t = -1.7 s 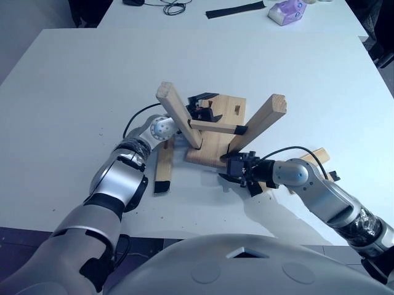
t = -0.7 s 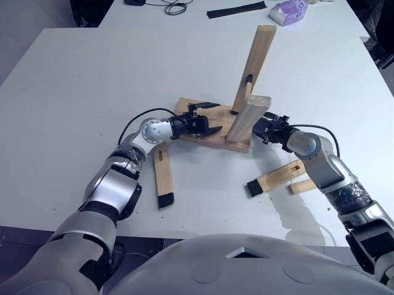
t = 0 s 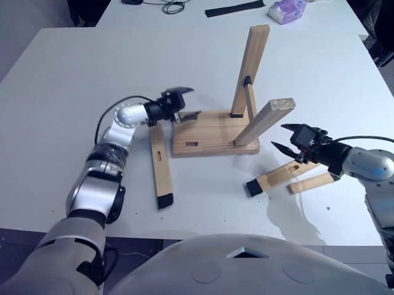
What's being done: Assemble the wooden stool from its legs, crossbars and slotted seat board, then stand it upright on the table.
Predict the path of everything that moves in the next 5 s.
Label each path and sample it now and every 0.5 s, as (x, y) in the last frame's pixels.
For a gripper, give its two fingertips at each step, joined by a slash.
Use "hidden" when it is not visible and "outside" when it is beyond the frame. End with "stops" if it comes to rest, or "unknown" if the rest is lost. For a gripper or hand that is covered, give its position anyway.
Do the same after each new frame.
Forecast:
left gripper: (194, 90)/(201, 111) (194, 95)/(199, 117) (194, 101)/(197, 122) (206, 118)/(206, 140) (209, 124)/(208, 146) (203, 121)/(203, 143) (180, 108)/(189, 128) (181, 109)/(193, 129) (186, 111)/(198, 131) (190, 112)/(203, 133) (194, 113)/(206, 135)
right gripper: (281, 125)/(271, 141) (267, 128)/(258, 143) (254, 130)/(245, 144) (261, 121)/(252, 134) (263, 118)/(255, 131) (259, 122)/(251, 135) (298, 139)/(291, 156) (323, 154)/(322, 173) (322, 165)/(326, 184) (313, 173)/(320, 192) (304, 174)/(310, 191)

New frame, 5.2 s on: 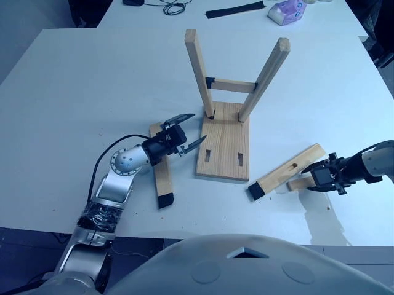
short wooden crossbar: (312, 181) (313, 181) (304, 142) (290, 95) (270, 76) (251, 90) (242, 99) (241, 105) (241, 109) (241, 112) (238, 116)
left gripper: (195, 114)/(207, 136) (196, 114)/(207, 135) (184, 104)/(196, 126) (194, 94)/(207, 117) (228, 89)/(239, 114) (240, 92)/(251, 115) (245, 95)/(255, 119) (246, 101)/(254, 121) (246, 108)/(251, 120) (245, 111)/(251, 124) (244, 114)/(248, 128)
right gripper: (300, 173)/(307, 188) (302, 176)/(306, 187) (301, 134)/(298, 146) (295, 85)/(287, 95) (277, 65)/(268, 73) (257, 78)/(248, 88) (248, 87)/(240, 98) (245, 93)/(238, 105) (245, 97)/(238, 110) (245, 100)/(237, 113) (241, 105)/(235, 119)

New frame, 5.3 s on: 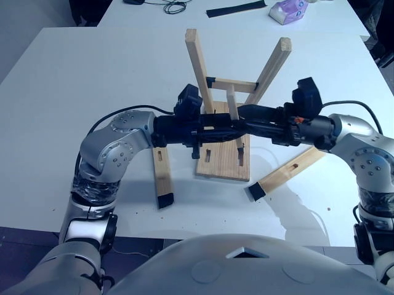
short wooden crossbar: (236, 120) (230, 131) (234, 136) (211, 121) (181, 100) (142, 136) (145, 139) (146, 146) (147, 149) (147, 145) (150, 149)
left gripper: (242, 117)/(246, 132) (237, 127)/(242, 142) (242, 133)/(247, 147) (221, 118)/(225, 132) (193, 99)/(196, 111) (152, 134)/(155, 146) (153, 135)/(156, 147) (154, 143)/(157, 154) (155, 146)/(158, 157) (155, 141)/(158, 152) (158, 146)/(161, 157)
right gripper: (237, 109)/(231, 123) (229, 120)/(224, 134) (226, 116)/(222, 137) (253, 111)/(249, 132) (286, 107)/(283, 124) (300, 125)/(291, 141) (293, 125)/(284, 141) (289, 129)/(280, 144) (287, 129)/(278, 144) (286, 129)/(276, 144) (284, 130)/(275, 145)

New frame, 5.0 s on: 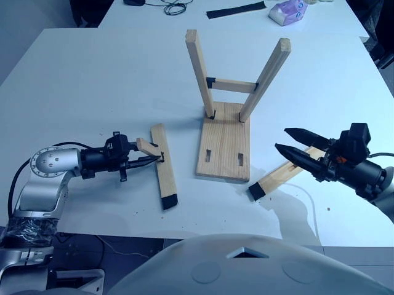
short wooden crossbar: (150, 149) (147, 151) (147, 152) (150, 151) (153, 149) (154, 148) (154, 149) (154, 149) (152, 155) (151, 141) (150, 133)
wooden leg with black tip: (164, 167) (159, 169) (159, 170) (159, 171) (160, 171) (160, 171) (160, 171) (161, 171) (159, 175) (160, 161) (160, 154)
left gripper: (158, 146)/(161, 157) (155, 148)/(158, 159) (155, 149)/(157, 161) (158, 148)/(160, 159) (160, 147)/(162, 158) (161, 146)/(163, 157) (162, 146)/(164, 157) (162, 147)/(164, 157) (159, 157)/(162, 174) (157, 143)/(163, 163) (155, 128)/(163, 149)
right gripper: (284, 130)/(275, 145) (283, 132)/(273, 147) (283, 132)/(273, 147) (281, 133)/(272, 149) (278, 135)/(270, 150) (278, 135)/(270, 151) stops

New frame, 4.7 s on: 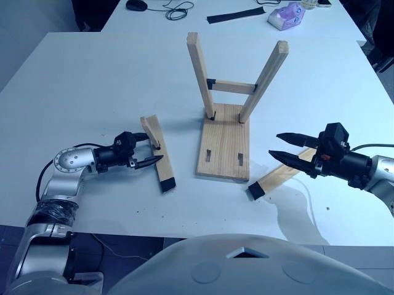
left gripper: (156, 135)/(164, 155) (154, 123)/(163, 145) (154, 105)/(164, 127) (157, 78)/(168, 98) (158, 57)/(170, 76) (157, 45)/(169, 64) (170, 119)/(179, 132) (168, 98)/(178, 113) (175, 73)/(185, 91) (176, 68)/(186, 87) (176, 64)/(186, 83)

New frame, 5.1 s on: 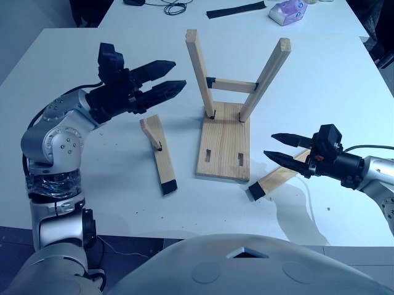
short wooden crossbar: (151, 135) (151, 135) (149, 135) (149, 134) (148, 134) (147, 132) (147, 130) (149, 130) (146, 129) (145, 128) (143, 127)
wooden leg with black tip: (161, 155) (161, 155) (161, 155) (161, 155) (161, 155) (158, 154) (153, 152) stops
left gripper: (176, 63)/(187, 82) (171, 44)/(182, 65) (176, 85)/(187, 101) (193, 119)/(202, 140) (203, 151)/(210, 174) (184, 167)/(189, 189) (165, 162)/(169, 183) (146, 149)/(157, 166) (134, 155)/(150, 164) (136, 159)/(151, 167) (135, 158)/(148, 166)
right gripper: (271, 136)/(263, 152) (271, 136)/(263, 152) (269, 136)/(262, 153) (270, 136)/(262, 153) (270, 136)/(262, 153) (268, 139)/(260, 155) (270, 142)/(261, 157) (273, 145)/(263, 159) stops

